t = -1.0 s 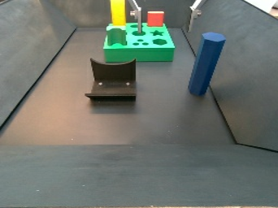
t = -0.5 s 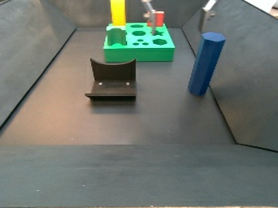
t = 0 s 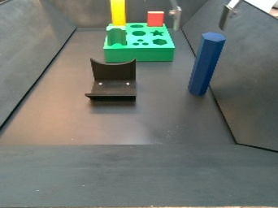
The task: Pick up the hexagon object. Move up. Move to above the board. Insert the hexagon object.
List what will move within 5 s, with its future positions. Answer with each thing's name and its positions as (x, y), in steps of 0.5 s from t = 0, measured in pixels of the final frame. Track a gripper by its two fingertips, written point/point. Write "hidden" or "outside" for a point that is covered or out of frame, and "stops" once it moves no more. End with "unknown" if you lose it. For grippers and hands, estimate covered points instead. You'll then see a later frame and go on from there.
blue hexagonal peg: (206, 63) (206, 63) (206, 63) (209, 63) (209, 60) (210, 51) (219, 36) (225, 23) (230, 14) (205, 6) hidden
gripper: (179, 29)/(218, 29) (195, 40)/(231, 40) (192, 56)/(225, 56) (202, 54)/(217, 54) (203, 54)/(217, 53) (203, 43)/(218, 43) (211, 25)/(228, 25) (222, 1)/(241, 2) outside outside outside

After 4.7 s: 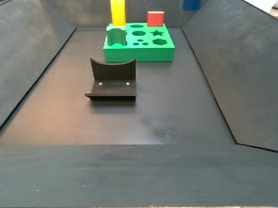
blue hexagonal peg: (192, 3) hidden hidden hidden hidden (164, 8) (163, 14) (161, 20) (161, 20) (163, 20) (162, 23)
gripper: outside outside outside outside outside outside outside (155, 7)/(167, 7) (155, 7)/(167, 7) (157, 7)/(169, 7) (155, 17)/(167, 16)

